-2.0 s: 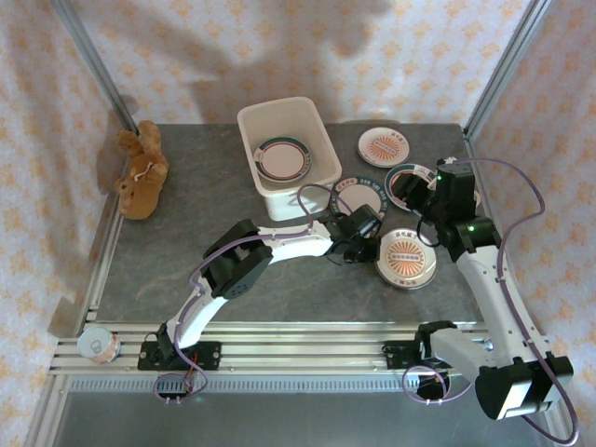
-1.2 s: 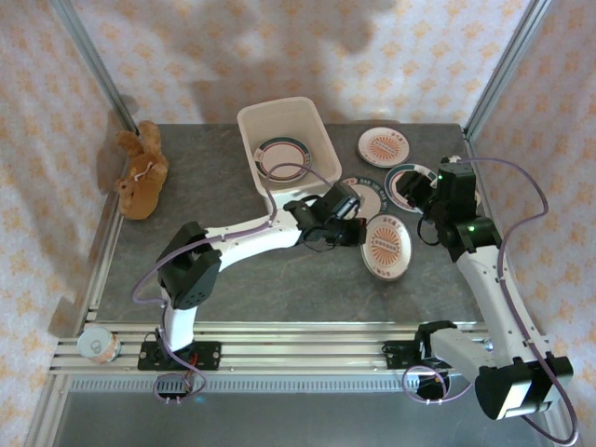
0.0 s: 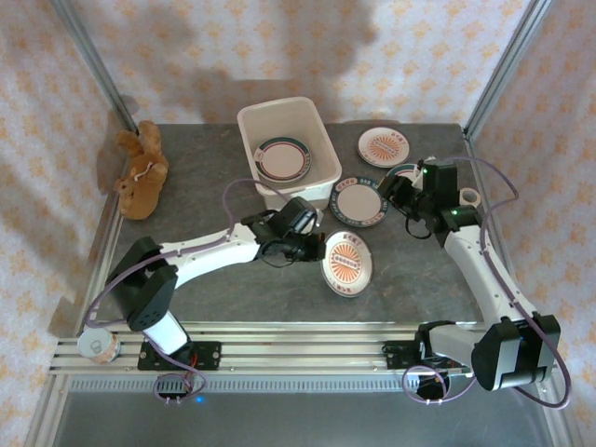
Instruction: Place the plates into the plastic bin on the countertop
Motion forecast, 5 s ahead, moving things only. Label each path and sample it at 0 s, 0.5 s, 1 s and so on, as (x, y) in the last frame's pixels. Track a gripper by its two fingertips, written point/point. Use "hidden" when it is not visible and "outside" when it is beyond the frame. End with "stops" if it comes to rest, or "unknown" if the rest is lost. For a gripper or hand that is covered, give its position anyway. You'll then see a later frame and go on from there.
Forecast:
orange sunburst plate: (346, 263) (326, 272) (330, 272) (330, 272) (330, 272) (331, 272) (335, 263) (339, 251) (340, 235) (330, 200) (326, 185)
robot's left gripper: (323, 253)/(323, 253) (295, 270)/(296, 270) (298, 267)/(299, 267) (296, 269)/(304, 268) (297, 269)/(305, 268) (302, 270)/(309, 270) (308, 269)/(308, 269) (306, 262)/(306, 262) (315, 226)/(315, 226) (299, 193)/(299, 193) (293, 182)/(293, 182)
robot's right gripper: (382, 186)/(394, 195) (365, 191)/(377, 199) (362, 193)/(374, 200) (362, 193)/(374, 200) (362, 194)/(373, 201) (361, 194)/(372, 201) (360, 194)/(372, 201) (360, 192)/(372, 199) (359, 178)/(378, 187) (366, 174)/(388, 177) (358, 190)/(373, 192)

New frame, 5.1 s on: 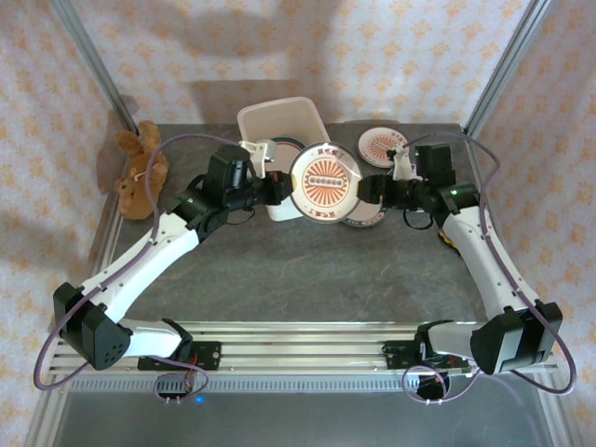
orange sunburst plate: (325, 183) (328, 171) (325, 159) (316, 141) (301, 120) (287, 134) (283, 154) stops
robot's left gripper: (293, 181)/(294, 181) (295, 170)/(295, 170) (293, 164)/(293, 164) (278, 148)/(294, 144) (241, 143)/(261, 138) (211, 153)/(232, 149) (200, 163)/(221, 158) (196, 171)/(218, 167) (197, 181)/(218, 176) (195, 189)/(216, 183) (216, 193)/(235, 188)
robot's right gripper: (357, 190)/(371, 193) (355, 182)/(361, 184) (356, 173)/(356, 173) (345, 150)/(345, 150) (318, 130)/(318, 130) (304, 149)/(304, 149) (296, 159)/(296, 159) (290, 163)/(291, 163) (286, 166)/(289, 169) (275, 155)/(294, 178) (278, 142)/(303, 163)

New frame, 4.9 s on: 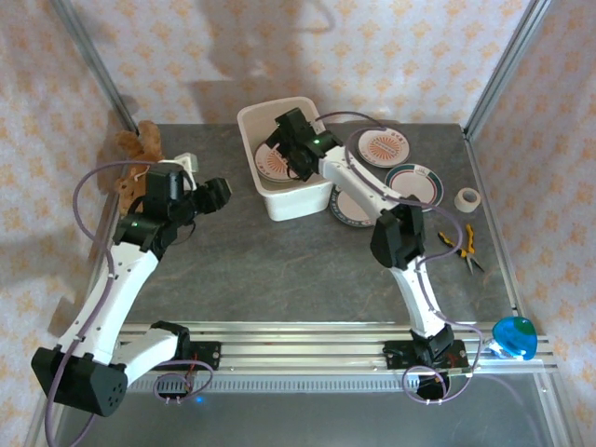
plate with green lettered rim: (359, 202) (359, 202) (359, 202) (359, 202) (359, 202) (359, 202) (359, 201) (359, 199) (357, 203) (347, 220) (330, 233)
robot's left gripper: (205, 192)/(225, 186) (271, 212)/(290, 211) (318, 234)/(337, 231) (330, 236)/(346, 227) (342, 230)/(354, 218) (347, 223)/(359, 212) (348, 222)/(359, 210) (348, 220)/(353, 214) (344, 222)/(344, 222) (333, 236)/(333, 236) (306, 240)/(306, 240)
robot's right gripper: (276, 144)/(299, 166) (338, 129)/(365, 145) (393, 168)/(407, 177) (402, 184)/(416, 193) (404, 193)/(418, 202) (403, 200)/(417, 208) (404, 200)/(418, 208) (404, 200)/(418, 208) (403, 201)/(417, 209) (397, 209)/(412, 217) (366, 220)/(379, 230)

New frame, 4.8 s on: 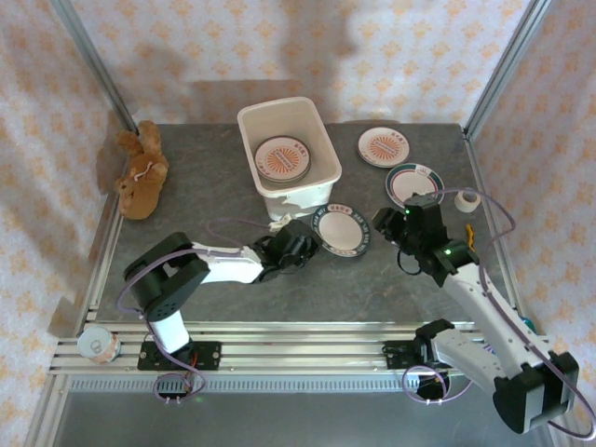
plate with green lettered rim: (341, 230) (313, 239) (303, 245) (303, 248) (307, 244) (311, 239) (320, 228) (319, 166) (300, 133) (287, 138) (282, 146)
robot's left gripper: (319, 239)/(319, 238) (287, 241)/(288, 241) (274, 250)/(274, 250) (274, 255)/(274, 255) (274, 256)/(274, 256) (272, 258)/(272, 258) (259, 233)/(269, 229) (248, 195)/(262, 191) (235, 189)/(249, 185) (218, 187)/(232, 182) (207, 192)/(222, 186)
robot's right gripper: (379, 217)/(392, 226) (346, 226)/(362, 236) (331, 232)/(345, 239) (328, 241)/(340, 245) (324, 242)/(333, 246) (322, 238)/(322, 238) (344, 223)/(345, 223) (348, 167)/(349, 168) (325, 139)/(326, 139) (303, 141)/(304, 141) (295, 150)/(296, 150)

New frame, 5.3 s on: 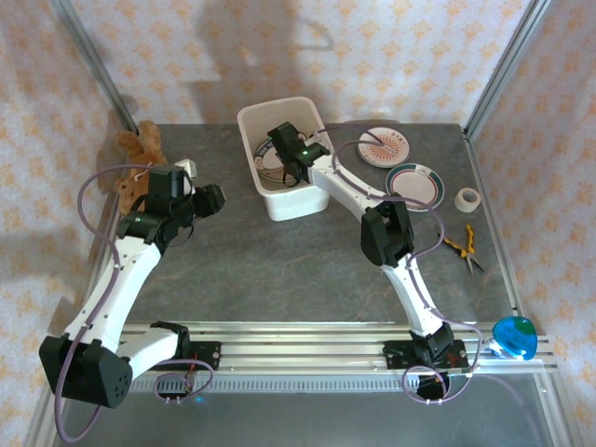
robot's left gripper: (204, 199)/(219, 194) (197, 211)/(213, 206) (198, 221)/(212, 214) (202, 217)/(216, 210) (232, 197)/(246, 192) (244, 186)/(258, 181) (239, 184)/(254, 179) (236, 184)/(251, 179) (237, 185)/(252, 179) stops
robot's right gripper: (295, 158)/(295, 159) (289, 159)/(293, 164) (274, 154)/(294, 177) (272, 145)/(296, 168) (365, 142)/(376, 156) (425, 188)/(430, 204) (420, 190)/(426, 209) (417, 194)/(423, 211) (414, 196)/(420, 212) (417, 205)/(420, 212) (421, 203)/(422, 204)

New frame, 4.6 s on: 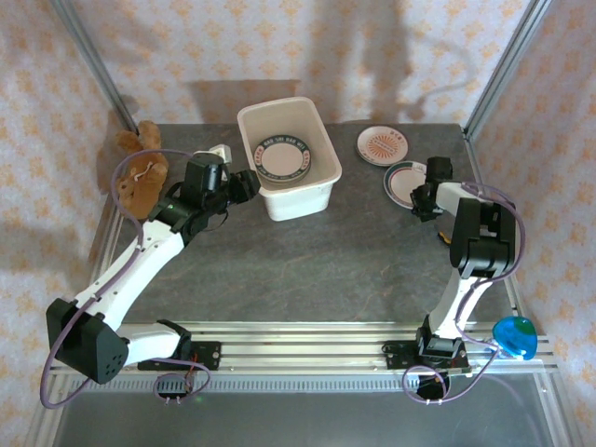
plate with green and red rings: (413, 185) (413, 187) (415, 183) (406, 154) (345, 116) (296, 125) (286, 134) (285, 142) (283, 149) (283, 153) (282, 156)
robot's left gripper: (240, 183)/(255, 178) (241, 183)/(257, 178) (241, 183)/(256, 178) (237, 183)/(253, 178) (220, 182)/(235, 176) (210, 187)/(225, 181) (211, 190)/(227, 185) (211, 193)/(227, 187) (206, 202)/(221, 196) (203, 211)/(219, 205) (204, 214)/(219, 207)
robot's right gripper: (418, 205)/(420, 210) (423, 202)/(423, 202) (427, 203)/(427, 203) (426, 184)/(426, 184) (363, 132)/(363, 132) (307, 138)/(307, 138) (302, 149)/(302, 149) (295, 155)/(296, 156) (293, 160)/(293, 160) (287, 165)/(291, 169) (281, 160)/(296, 176)

